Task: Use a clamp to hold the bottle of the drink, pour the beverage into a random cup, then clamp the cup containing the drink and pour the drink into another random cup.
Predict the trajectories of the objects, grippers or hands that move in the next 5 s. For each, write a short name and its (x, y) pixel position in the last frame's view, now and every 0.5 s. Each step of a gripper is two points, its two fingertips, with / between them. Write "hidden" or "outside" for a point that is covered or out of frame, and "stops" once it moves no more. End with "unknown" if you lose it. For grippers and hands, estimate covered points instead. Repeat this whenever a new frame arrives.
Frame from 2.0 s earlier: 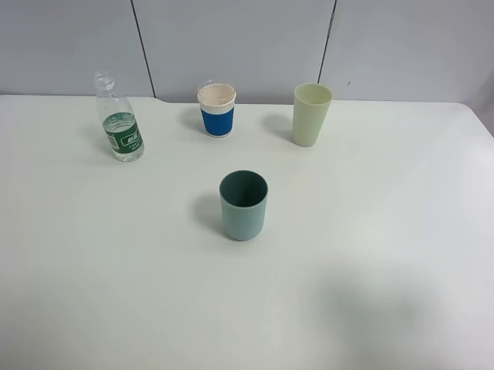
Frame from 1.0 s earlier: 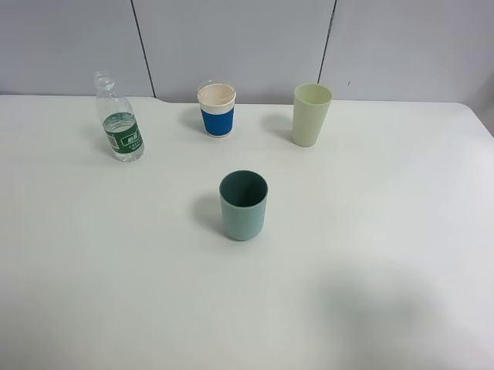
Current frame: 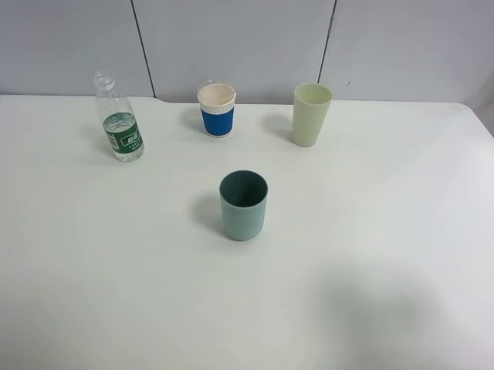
left gripper: outside outside outside outside outside outside (35, 153)/(9, 133) (79, 153)/(58, 133) (98, 155)/(79, 138) (115, 152)/(101, 137) (131, 150)/(113, 141)

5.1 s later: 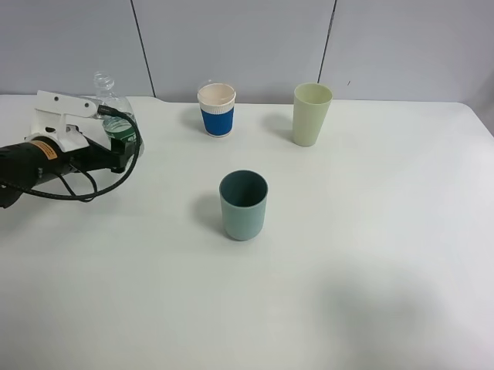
clear water bottle with green label: (119, 123) (119, 123) (116, 122) (112, 120) (110, 116) (108, 111) (107, 105) (138, 127) (165, 146) (170, 152) (162, 159)
left gripper: (134, 150)/(115, 142) (143, 136)/(104, 125) (143, 127)/(100, 117) (136, 125)/(97, 118) (132, 123)/(94, 115) (129, 121)/(91, 109) (127, 119)/(88, 104) (157, 145)/(122, 108) (180, 168)/(151, 113) (169, 180)/(158, 123) (160, 187)/(159, 132)

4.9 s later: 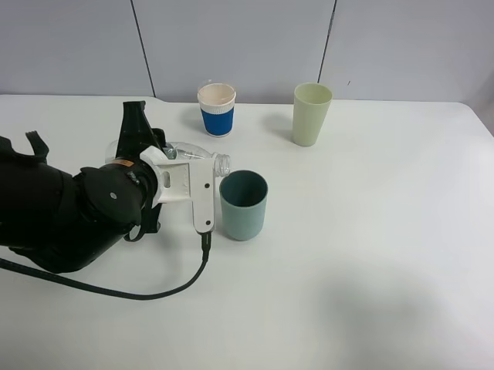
clear water bottle with green label: (162, 160) (164, 156) (166, 151) (165, 145) (161, 141) (160, 139) (157, 137) (153, 133) (152, 132) (152, 131) (151, 126)
left gripper: (160, 187)/(158, 133) (159, 185)/(163, 130) (160, 180)/(168, 126) (159, 174)/(169, 120) (154, 170)/(167, 117) (153, 169)/(167, 115) (151, 166)/(166, 113) (147, 162)/(163, 109) (146, 161)/(163, 108) (145, 159)/(164, 107) (143, 154)/(164, 102)

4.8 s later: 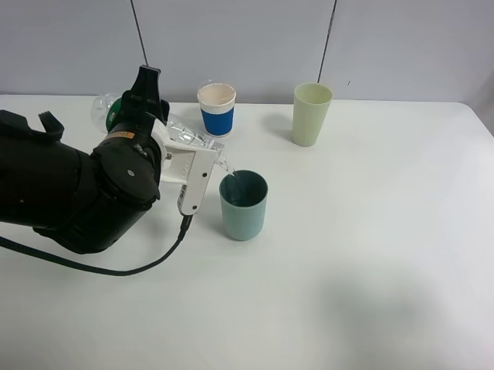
clear water bottle with green label: (152, 128) (147, 122) (148, 117) (154, 111) (161, 106) (167, 101) (173, 111) (181, 137) (182, 132) (163, 109) (128, 76)
left gripper: (144, 156)/(165, 104) (139, 149)/(161, 98) (139, 143)/(163, 94) (142, 138)/(170, 90) (146, 131)/(178, 87) (150, 125)/(185, 83) (161, 136)/(183, 90) (180, 161)/(176, 107) (190, 150)/(163, 97) (182, 125)/(141, 95) (159, 98)/(111, 87)

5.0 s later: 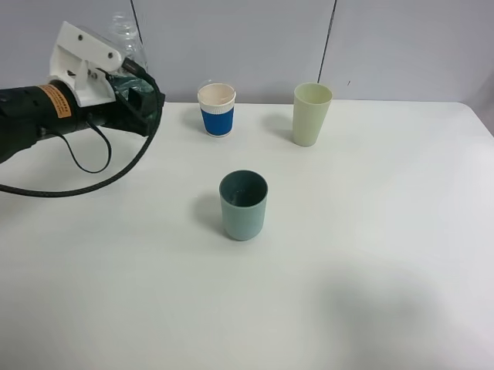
clear water bottle with green label: (132, 76) (83, 85) (98, 122) (102, 131) (107, 141) (108, 145) stops
left gripper: (163, 98)/(115, 86) (114, 101)/(68, 92) (125, 129)/(83, 120) (129, 139)/(87, 130) (133, 149)/(92, 140) (140, 157)/(88, 141) (136, 161)/(75, 139) (97, 143)/(48, 121) (35, 91)/(14, 73) outside outside

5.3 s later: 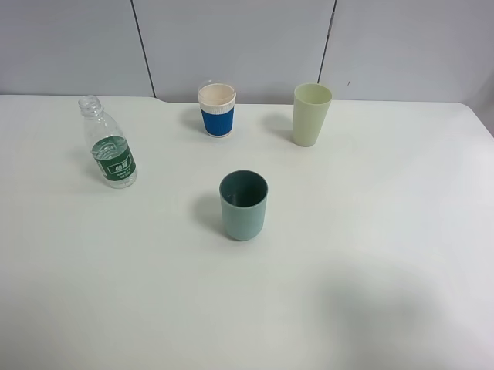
right gripper: outside outside outside outside outside outside outside outside (489, 146)/(492, 136) (374, 145)/(374, 136) (286, 194)/(337, 151)

